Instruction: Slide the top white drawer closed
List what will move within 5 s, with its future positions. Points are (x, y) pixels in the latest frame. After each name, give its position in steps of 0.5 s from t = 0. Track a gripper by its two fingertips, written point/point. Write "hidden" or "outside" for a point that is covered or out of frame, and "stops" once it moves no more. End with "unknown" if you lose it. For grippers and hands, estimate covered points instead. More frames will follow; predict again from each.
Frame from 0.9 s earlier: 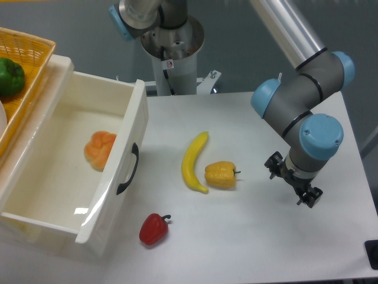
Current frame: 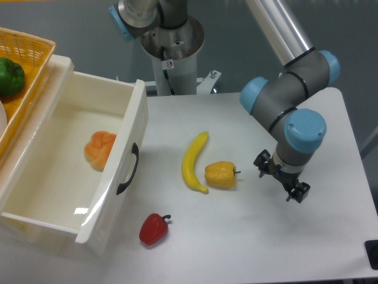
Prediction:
white drawer with black handle: (78, 157) (78, 157) (78, 157) (78, 157) (78, 157) (78, 157) (78, 157) (78, 157) (74, 156) (67, 155) (59, 153)
orange bread roll: (102, 150) (102, 150) (102, 150) (102, 150) (102, 150) (102, 150) (102, 150) (102, 150) (96, 149) (86, 147) (76, 145)
gripper: (288, 196)/(263, 175) (278, 196)/(248, 182) (241, 202)/(219, 196) (204, 188)/(197, 186) (180, 180)/(177, 179) (161, 175)/(161, 175) (147, 172)/(147, 172) (138, 170)/(138, 170) (132, 168)/(132, 168) (121, 166)/(121, 166) (109, 162)/(109, 162)

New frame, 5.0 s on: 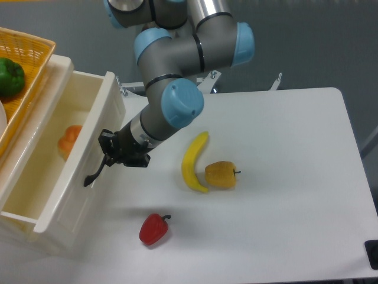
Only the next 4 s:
white drawer with black handle: (59, 153) (51, 151) (46, 150) (40, 149) (37, 149) stops
orange bread roll: (76, 145) (63, 142) hidden hidden hidden hidden hidden hidden hidden
gripper: (109, 162)/(109, 162) (96, 159)/(95, 158) (84, 156)/(83, 156) (76, 155)/(75, 154) (69, 156)/(68, 155) (91, 166)/(77, 158) (156, 184)/(136, 176) (225, 193)/(189, 183) (281, 193)/(248, 175)

